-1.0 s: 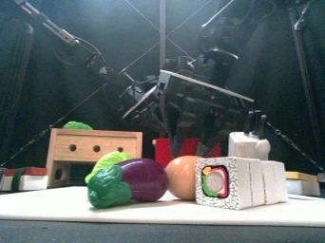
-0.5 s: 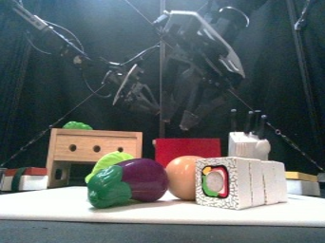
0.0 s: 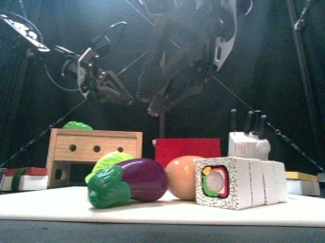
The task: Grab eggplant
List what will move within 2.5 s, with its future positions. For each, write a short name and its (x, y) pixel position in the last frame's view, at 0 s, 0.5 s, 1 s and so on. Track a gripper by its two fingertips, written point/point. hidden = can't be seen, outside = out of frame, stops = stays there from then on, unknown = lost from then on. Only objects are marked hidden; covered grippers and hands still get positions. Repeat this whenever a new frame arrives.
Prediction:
left gripper: (129, 105)/(133, 100) (105, 89)/(108, 85) (95, 93)/(97, 90) stops
right gripper: (142, 100)/(153, 114) (137, 136)/(149, 143) (135, 176)/(147, 169) (133, 198)/(147, 187) (122, 199)/(140, 190) (122, 199)/(138, 192)

